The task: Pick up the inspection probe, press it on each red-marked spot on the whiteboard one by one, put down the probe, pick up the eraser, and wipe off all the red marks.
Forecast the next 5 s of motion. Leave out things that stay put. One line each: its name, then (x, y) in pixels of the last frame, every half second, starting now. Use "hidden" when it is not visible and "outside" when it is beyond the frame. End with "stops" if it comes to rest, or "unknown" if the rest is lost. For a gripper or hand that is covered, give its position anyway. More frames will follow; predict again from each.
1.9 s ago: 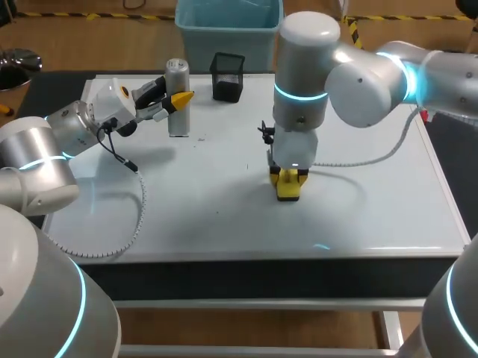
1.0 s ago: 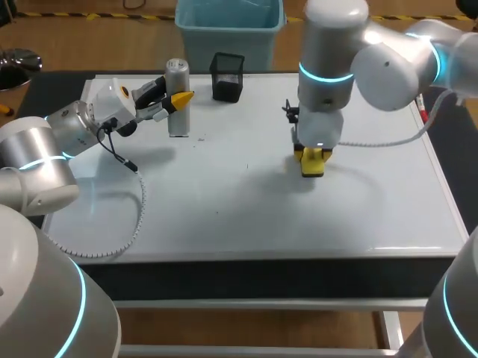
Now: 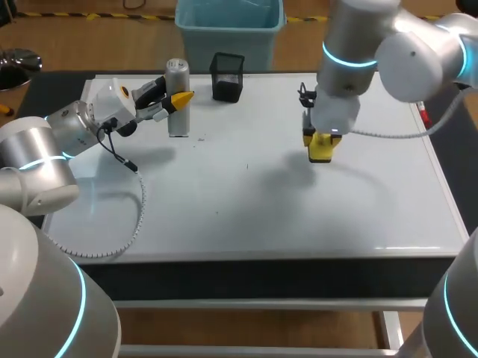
yellow whiteboard eraser: (321, 142) (302, 128) (292, 119) (289, 116) (291, 118) stops
robot's right gripper: (321, 144) (294, 125) (289, 115) (290, 120) (292, 121) (292, 121) (296, 113) (317, 93) (345, 69) (366, 60) (373, 61)

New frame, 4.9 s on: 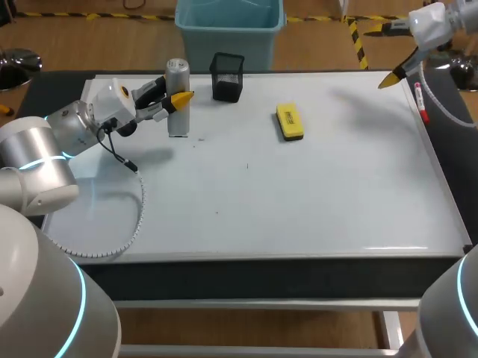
silver inspection probe: (178, 98) (181, 76) (185, 55) (189, 34) (203, 22) (217, 20) (226, 24) (229, 29) (231, 33) (232, 39) (233, 44)
robot's left gripper: (183, 83) (186, 86) (185, 52) (194, 18) (206, 2) (224, 3) (230, 8) (237, 10) (239, 16) (239, 26) (240, 31)

